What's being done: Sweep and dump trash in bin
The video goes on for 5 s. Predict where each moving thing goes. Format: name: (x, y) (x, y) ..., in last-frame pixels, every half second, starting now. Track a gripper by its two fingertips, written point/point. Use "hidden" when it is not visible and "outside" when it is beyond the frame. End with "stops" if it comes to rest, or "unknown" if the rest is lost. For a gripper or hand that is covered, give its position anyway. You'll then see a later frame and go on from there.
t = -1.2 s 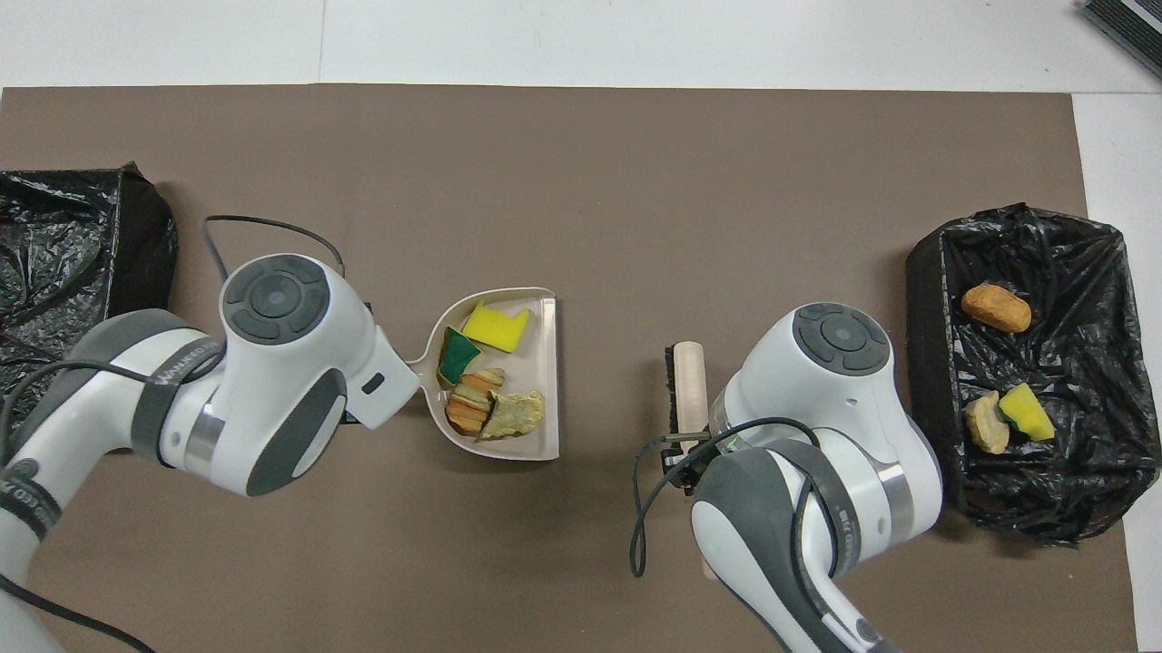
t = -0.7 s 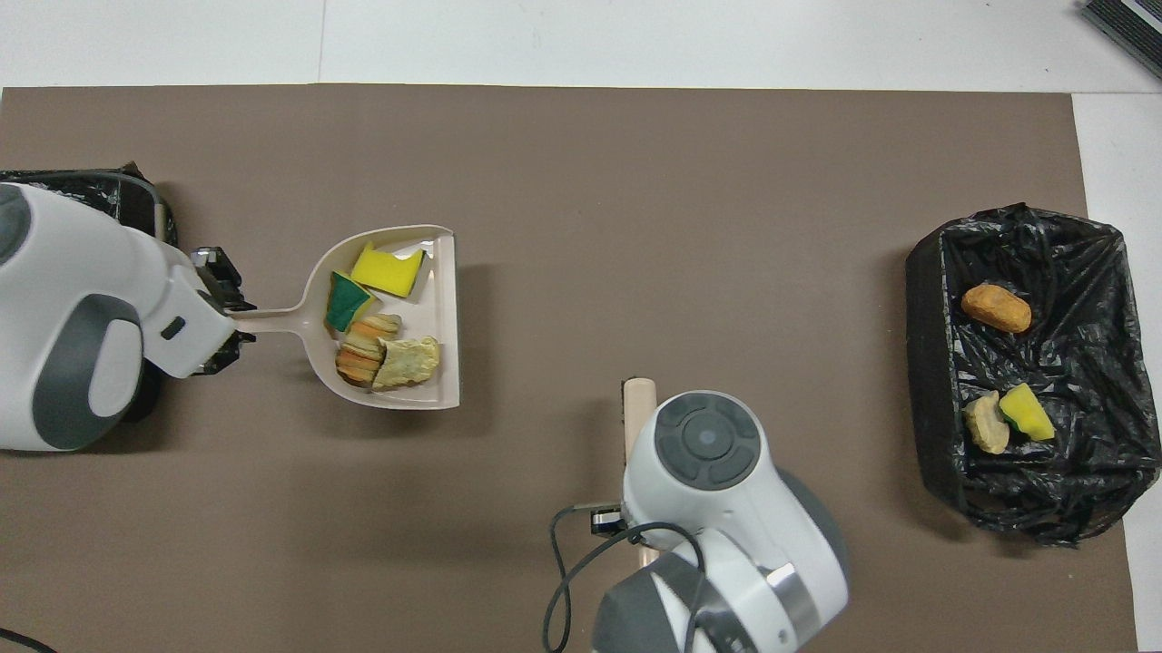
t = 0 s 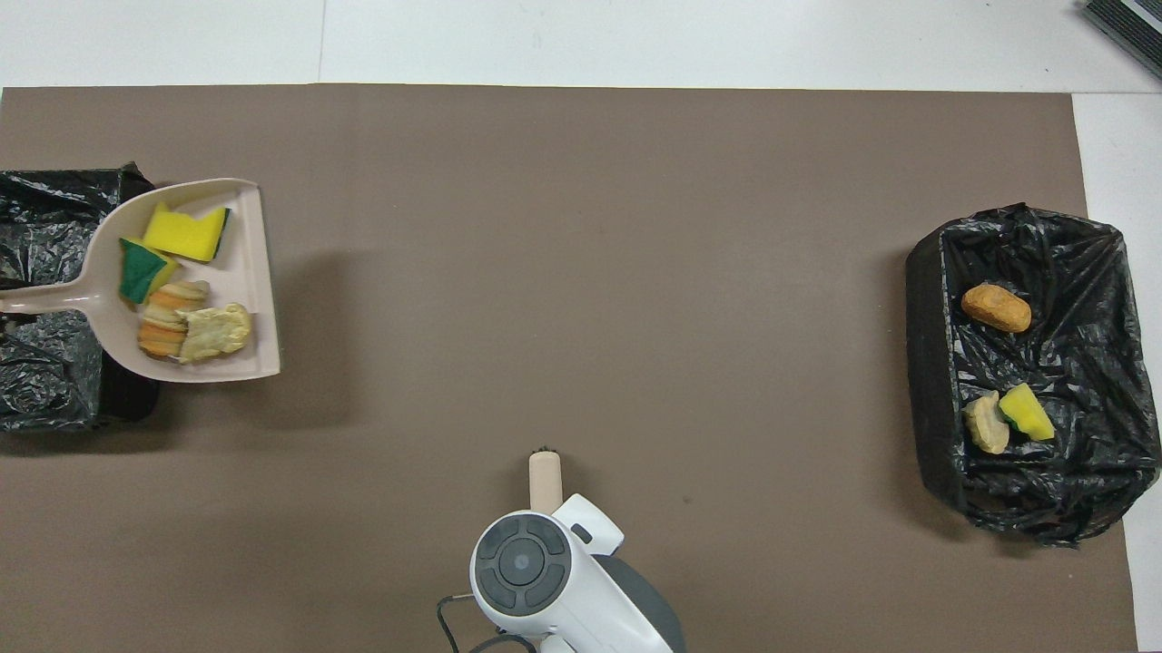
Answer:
beige dustpan: (156, 283) (29, 276) (8, 281) hidden hidden hidden (102, 265) (202, 251) (381, 250) (520, 289) (566, 324)
yellow sponge piece: (185, 232) (21, 234) hidden (25, 256) (24, 246) (24, 241) (24, 241) hidden (24, 241) stops
green and yellow sponge piece: (142, 268) hidden hidden hidden hidden (4, 287) (4, 287) hidden (4, 287) stops
orange striped bread piece: (169, 317) (8, 312) hidden (2, 305) (3, 315) (3, 321) (2, 323) hidden (2, 323) stops
pale yellow pastry piece: (214, 332) (49, 334) (6, 325) (19, 338) (12, 343) (8, 342) (7, 339) hidden (7, 339) stops
robot's left gripper: (10, 315)/(7, 287) outside outside outside outside outside outside (83, 296)/(70, 272) (335, 335)/(312, 322) (524, 375)/(500, 372) (567, 411)/(543, 409)
robot's right gripper: (562, 600)/(542, 601) (563, 595)/(544, 597) (553, 591)/(534, 593) (551, 600)/(522, 604) (591, 524)/(515, 526) (724, 393)/(650, 406) (841, 330)/(768, 337) (991, 292)/(907, 291) (1124, 291)/(1029, 280) outside/(1069, 287) outside/(1075, 296)

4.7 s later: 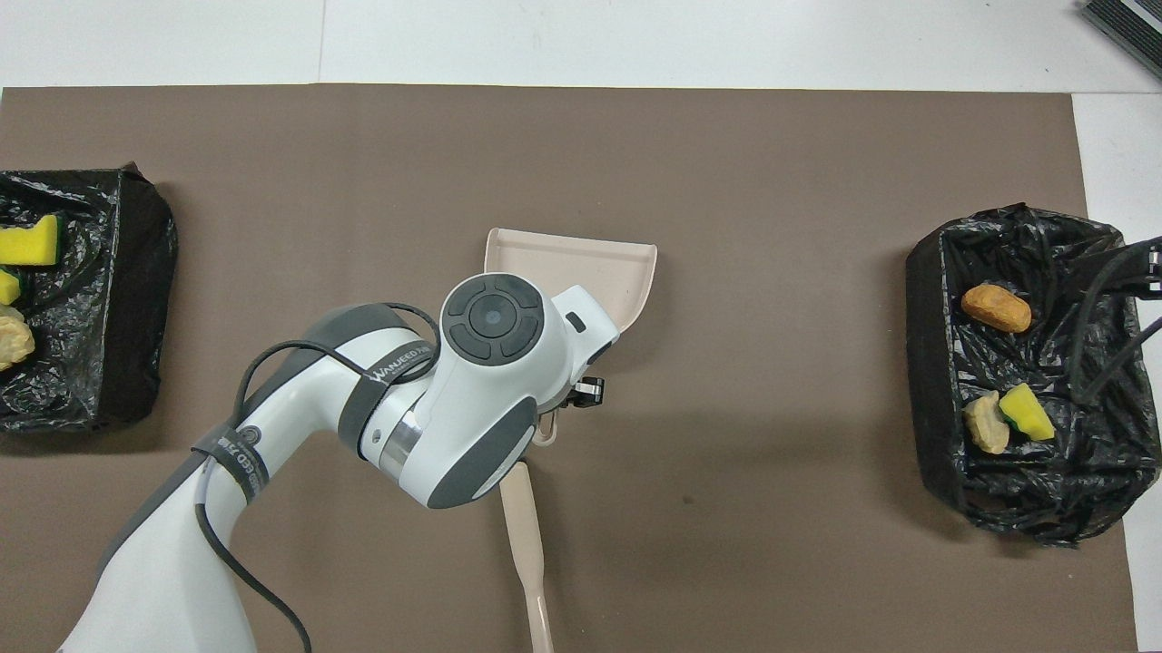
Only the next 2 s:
robot's left gripper: (561, 395)/(537, 392) (575, 415)/(538, 414) (509, 388)/(435, 387) (247, 349)/(159, 333) (110, 342)/(4, 324)
robot's right gripper: outside/(1078, 291) outside/(1067, 298) (1106, 313)/(1010, 307) (1091, 315)/(995, 312) (1091, 321)/(995, 317)

